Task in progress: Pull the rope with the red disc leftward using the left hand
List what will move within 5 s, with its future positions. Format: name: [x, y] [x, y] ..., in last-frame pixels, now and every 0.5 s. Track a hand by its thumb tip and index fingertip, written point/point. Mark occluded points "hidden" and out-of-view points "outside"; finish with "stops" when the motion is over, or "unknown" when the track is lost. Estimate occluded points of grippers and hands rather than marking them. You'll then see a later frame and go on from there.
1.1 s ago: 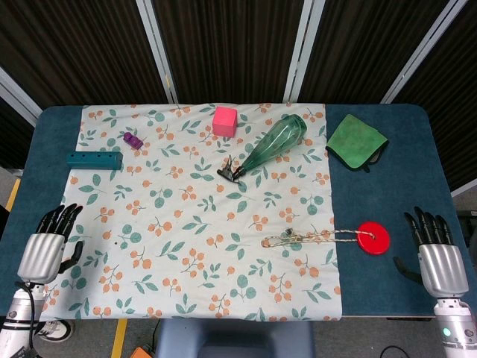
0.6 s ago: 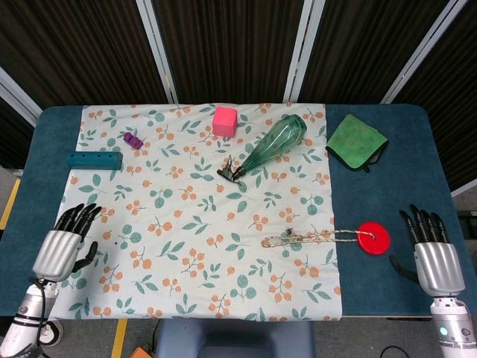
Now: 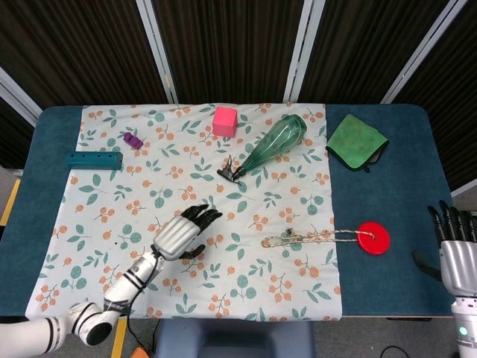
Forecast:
red disc: [373, 238] [373, 238] [373, 238] [373, 238] [373, 238] [373, 238] [342, 238] [226, 233] [146, 230] [116, 228] [116, 228]
braided rope: [309, 238] [309, 238] [309, 238] [309, 238] [309, 238] [312, 238] [280, 231] [164, 221] [80, 211] [67, 205] [91, 204]
left robot hand: [203, 246]/[221, 214] [244, 251]/[264, 218] [263, 249]/[279, 222] [265, 245]/[273, 229] [267, 243]/[271, 234] [271, 242]/[272, 238] [229, 227]/[231, 223] [107, 213]/[107, 207] [43, 202]/[42, 197] outside [77, 194]/[77, 189]
right robot hand: [414, 252]/[429, 207] [420, 249]/[436, 203] [425, 246]/[444, 201] [427, 244]/[447, 200] [427, 244]/[446, 199] [432, 242]/[452, 198] [427, 242]/[447, 198] [417, 242]/[434, 198] [416, 244]/[432, 200] [413, 244]/[429, 200] [409, 245]/[425, 201]

